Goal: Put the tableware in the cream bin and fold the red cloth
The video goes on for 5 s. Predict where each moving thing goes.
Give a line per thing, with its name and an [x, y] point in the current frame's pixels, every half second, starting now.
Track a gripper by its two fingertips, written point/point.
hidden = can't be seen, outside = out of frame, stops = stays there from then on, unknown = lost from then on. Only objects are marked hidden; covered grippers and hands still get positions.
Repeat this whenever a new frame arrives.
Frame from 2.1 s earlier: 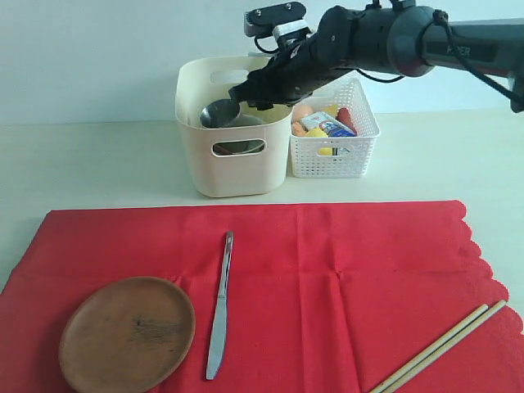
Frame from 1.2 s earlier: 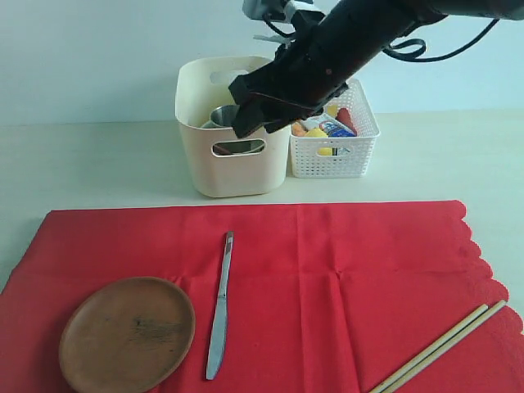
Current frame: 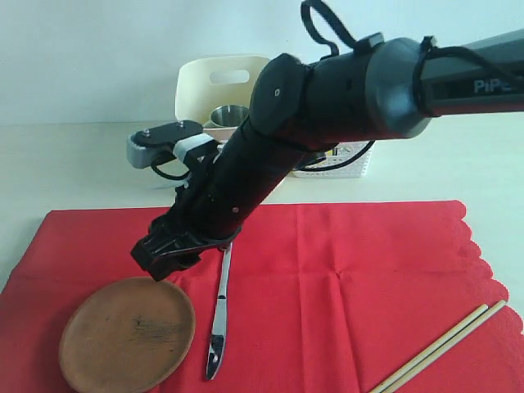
brown wooden plate: [127, 336] [127, 336] [127, 336] [125, 340] [118, 354] [118, 355] [119, 358] [141, 247] [189, 132] [231, 65] [236, 78]
robot's right gripper: [149, 275]/[183, 254] [162, 309]/[194, 288] [160, 309]/[192, 289] [155, 320]/[183, 305] [166, 321]/[172, 317] [155, 338]/[180, 325] [162, 335]/[172, 329] [160, 230]/[167, 226] [231, 95]/[238, 93] [280, 16]/[287, 16] [263, 71]/[268, 70]

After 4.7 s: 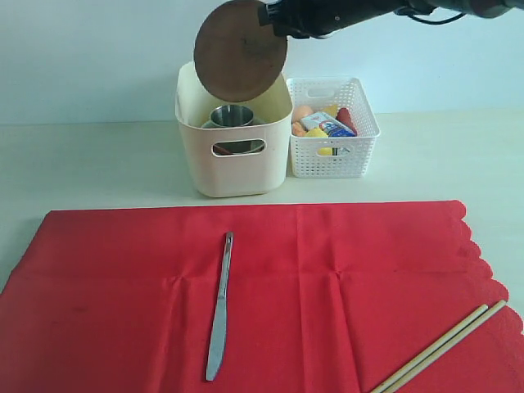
brown wooden plate: [240, 51] [233, 101] [235, 113] stops
steel table knife: [220, 309] [220, 309] [220, 309] [220, 309] [220, 309] [220, 309] [220, 309] [220, 309] [220, 309] [220, 309] [233, 303]
robot's right gripper: [272, 30]/[277, 30] [259, 78]/[270, 77] [253, 61]/[280, 58] [270, 83]/[298, 79] [297, 111]/[329, 108] [318, 167]/[351, 163] [222, 278]/[257, 263] [210, 288]/[246, 264] [195, 283]/[229, 257] [204, 302]/[242, 283] [219, 290]/[227, 285]

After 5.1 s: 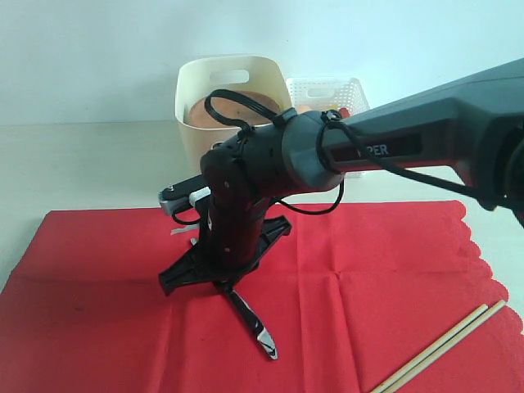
steel table knife: [236, 301] [230, 269] [225, 237] [223, 144] [255, 45] [247, 47] [246, 52] [247, 64] [235, 88] [223, 112] [215, 127]
robot's right gripper: [219, 289]/[228, 284] [221, 288]/[229, 282] [206, 231]/[214, 225] [192, 111]/[202, 106] [228, 9]/[236, 7] [234, 42]/[240, 40] [232, 15]/[237, 12] [241, 62]/[246, 59] [241, 92]/[252, 87] [249, 58]/[269, 56] [352, 70]/[373, 64]

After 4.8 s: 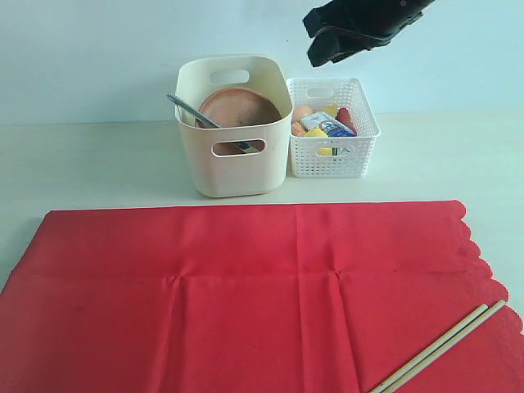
pair of wooden chopsticks: [434, 351] [434, 351] [434, 351] [434, 351] [434, 351] [434, 351] [434, 351] [434, 351] [434, 352] [434, 353] [422, 357]
robot's right gripper: [310, 59]/[331, 56] [399, 149]/[421, 141] [406, 251]/[427, 243] [395, 257]/[412, 245] [419, 302]/[424, 281] [451, 342]/[446, 330] [446, 325]/[446, 324] [428, 366]/[422, 322] [436, 376]/[422, 323] [435, 383]/[421, 333] [417, 373]/[413, 359]

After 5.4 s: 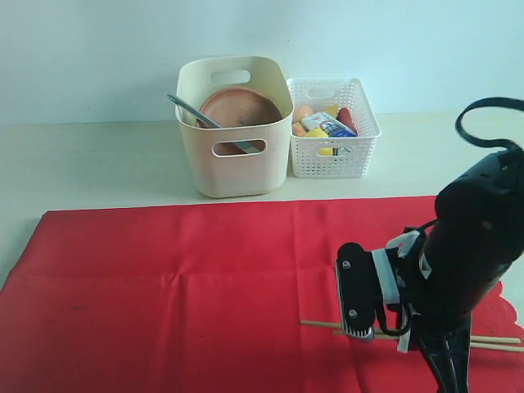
pair of wooden chopsticks: [420, 337] [377, 230] [367, 117] [347, 25] [294, 10] [257, 26] [237, 57] [226, 82] [216, 107] [210, 122] [210, 122]
robot's right gripper: [410, 350]/[407, 335] [360, 236]/[364, 221] [354, 133]/[364, 119] outside outside outside [208, 35]/[216, 28] [220, 54]/[229, 51] [231, 96]/[252, 91] [259, 86]/[291, 73] [286, 119]/[311, 109]

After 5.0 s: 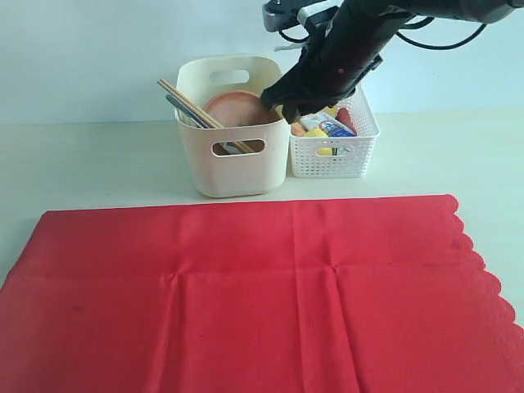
robot's right gripper: [286, 119]/[311, 109] [316, 122]/[338, 113] [334, 136]/[358, 126] [353, 123]/[375, 113] [415, 148]/[433, 140] [483, 197]/[484, 196] [484, 196]/[485, 196] [484, 196]/[485, 196] [484, 200]/[485, 200] stops

